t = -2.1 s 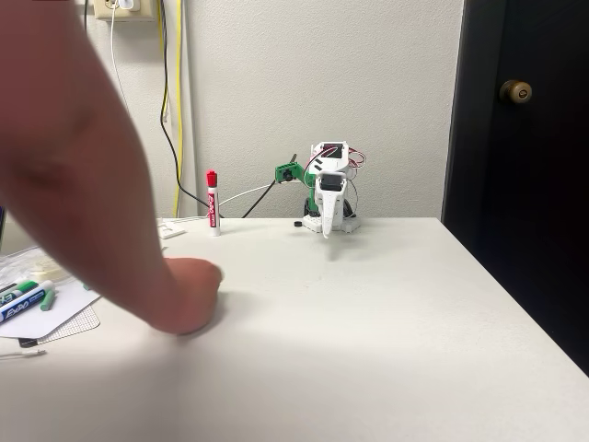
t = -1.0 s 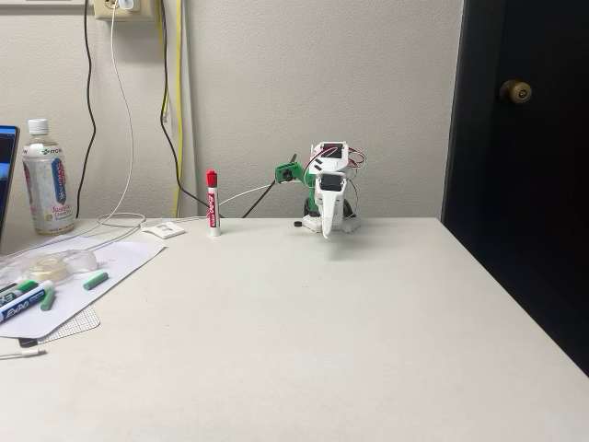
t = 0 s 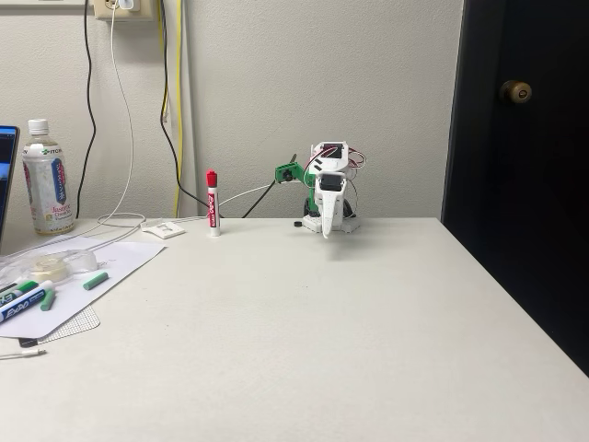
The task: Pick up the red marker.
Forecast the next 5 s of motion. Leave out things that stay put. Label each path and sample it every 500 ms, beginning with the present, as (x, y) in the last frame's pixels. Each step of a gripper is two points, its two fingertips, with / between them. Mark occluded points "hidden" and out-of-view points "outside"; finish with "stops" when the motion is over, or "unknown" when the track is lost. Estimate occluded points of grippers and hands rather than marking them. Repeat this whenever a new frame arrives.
white robot gripper: (326, 237)/(326, 235) (326, 234)/(326, 232) (322, 218)/(321, 216) (303, 198)/(302, 196) (277, 192)/(275, 190) (252, 189)/(250, 187) (233, 190)/(231, 188) (229, 193)/(228, 191) (236, 196)/(234, 194) stops

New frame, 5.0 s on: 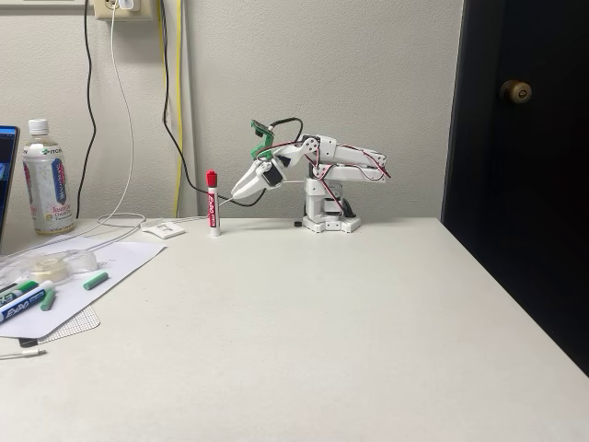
white robot gripper: (234, 198)/(232, 192) (225, 197)/(223, 187) (225, 196)/(222, 184) (226, 196)/(222, 183) (226, 195)/(222, 182) (223, 189)/(220, 176) (217, 188)/(213, 175) (207, 190)/(204, 176) (205, 193)/(201, 179) (203, 198)/(200, 184) (203, 203)/(201, 189)

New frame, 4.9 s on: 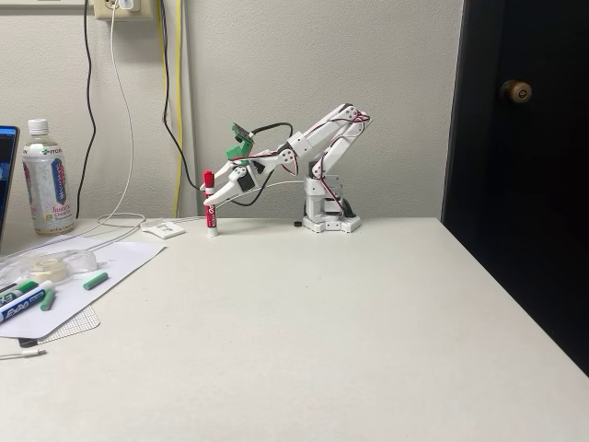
red marker: (211, 203) (211, 203) (211, 203) (212, 203) (219, 203) (216, 205) (199, 219) (182, 235) stops
white robot gripper: (203, 203)/(201, 189) (203, 204)/(200, 192) (201, 206)/(200, 196) (201, 202)/(200, 196) (201, 200)/(200, 197) (203, 206)/(200, 199) (206, 218)/(201, 204) (208, 218)/(204, 208) (208, 213)/(206, 210) (203, 209)/(202, 207) (198, 206)/(198, 204)

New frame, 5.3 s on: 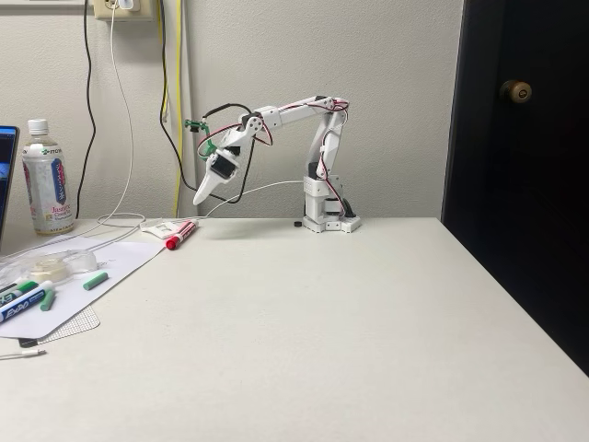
white robot gripper: (195, 203)/(195, 203) (192, 207)/(194, 207) (190, 211)/(192, 210) (187, 214)/(190, 213) (186, 217)/(192, 216) (185, 221)/(195, 220) (181, 223)/(196, 222) (170, 227)/(197, 224) (160, 231)/(199, 227) (156, 236)/(193, 233) (162, 239)/(189, 237)

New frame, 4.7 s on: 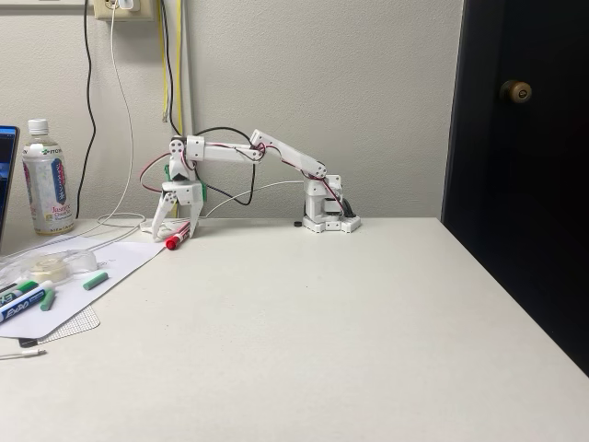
red marker: (180, 235) (178, 235) (177, 234) (186, 212) (202, 189) (234, 178) (267, 167) (299, 157) (318, 132) (328, 120) (330, 140)
small white plastic plate: (164, 230) (161, 230) (152, 231) stops
white robot gripper: (155, 239)/(190, 237) (168, 239)/(188, 238) (169, 239)/(182, 236) (178, 216)/(192, 213) (192, 192)/(206, 188) (227, 181)/(238, 176) (262, 170)/(269, 165) (297, 159)/(301, 154) (317, 131)/(319, 134) (329, 117)/(329, 125) (333, 137)/(333, 145)

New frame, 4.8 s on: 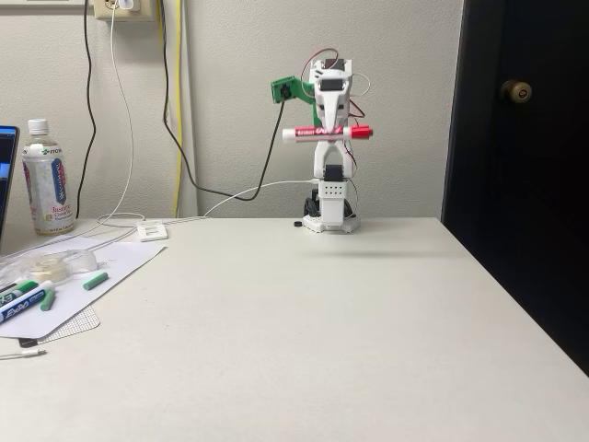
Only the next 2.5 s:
red marker: (328, 134) (335, 149) (340, 163) (340, 176) (339, 185) (339, 187)
white robot gripper: (329, 132)/(329, 139) (338, 146)/(338, 154) (344, 159)/(343, 168) (345, 172)/(344, 181) (342, 181)/(341, 189) (342, 183)/(341, 192)

